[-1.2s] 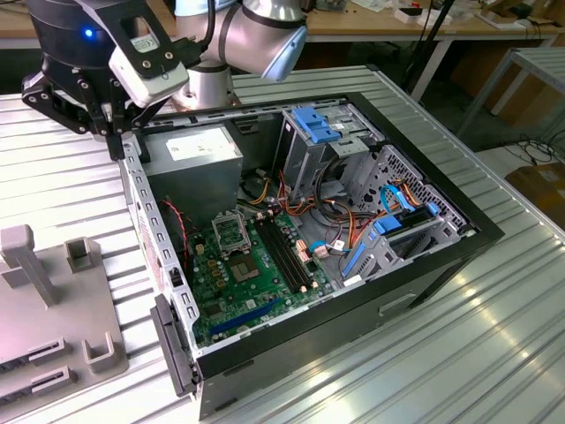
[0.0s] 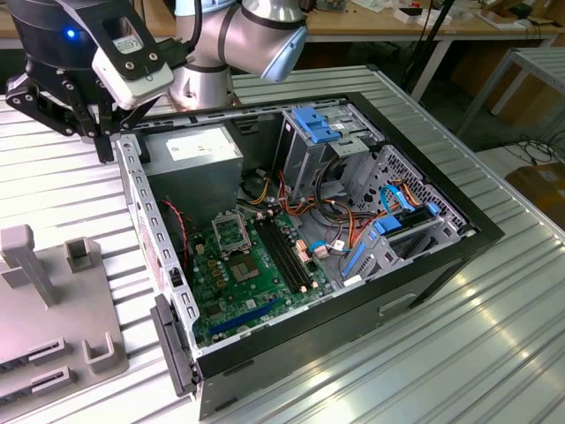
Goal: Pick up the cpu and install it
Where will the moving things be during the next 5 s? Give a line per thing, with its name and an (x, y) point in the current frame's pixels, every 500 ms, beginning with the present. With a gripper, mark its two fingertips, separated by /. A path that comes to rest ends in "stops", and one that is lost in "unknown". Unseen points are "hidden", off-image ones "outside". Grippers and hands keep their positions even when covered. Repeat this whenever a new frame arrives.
gripper: (107, 157)/(106, 157) (104, 157)/(104, 157) (102, 158)/(101, 158) (97, 158)/(97, 158) (95, 159)/(94, 159) (93, 159)/(92, 159) (89, 160)/(89, 160) (87, 160)/(86, 160) (83, 161)/(83, 161) (79, 161)/(78, 162) (72, 163)/(71, 163)

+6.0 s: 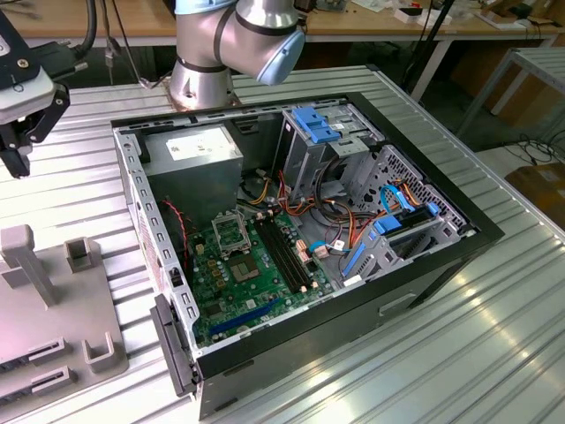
gripper: (22, 171)/(21, 171) (16, 172)/(15, 172) (10, 173)/(10, 173) (5, 174)/(4, 174) outside outside outside outside outside outside outside

